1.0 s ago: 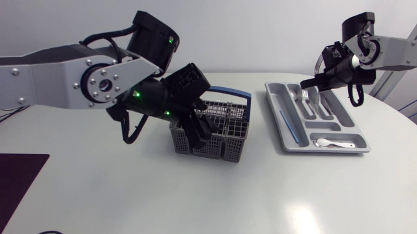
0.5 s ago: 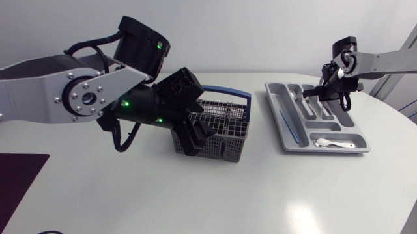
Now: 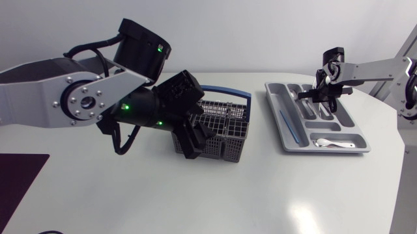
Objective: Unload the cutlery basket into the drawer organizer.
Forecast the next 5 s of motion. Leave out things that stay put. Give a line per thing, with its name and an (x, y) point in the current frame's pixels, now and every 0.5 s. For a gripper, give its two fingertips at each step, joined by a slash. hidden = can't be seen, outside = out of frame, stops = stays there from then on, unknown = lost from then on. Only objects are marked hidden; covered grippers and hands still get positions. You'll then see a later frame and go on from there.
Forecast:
gray cutlery basket with blue handle: (210, 126) (210, 126) (210, 126) (210, 126) (210, 124) (207, 124) (203, 124) stops
metal fork: (317, 95) (308, 103) (308, 103) hidden hidden hidden hidden hidden hidden hidden (308, 103)
robot's left gripper: (202, 117)/(217, 147) (202, 115)/(217, 145) (161, 95)/(180, 120) (153, 113)/(170, 132) (159, 120)/(175, 139) (158, 123)/(174, 144) (156, 124)/(171, 145) (151, 124)/(167, 144) (141, 114)/(159, 133) (126, 99)/(150, 118) (82, 85)/(115, 103)
robot's right gripper: (319, 102)/(319, 102) (311, 96)/(326, 94) (282, 98)/(300, 93) (259, 122)/(275, 116) (250, 122)/(266, 116) (244, 119)/(260, 111) (241, 121)/(257, 113) (239, 125)/(255, 116) (261, 125)/(280, 115) (271, 109)/(301, 97) (290, 98)/(328, 84)

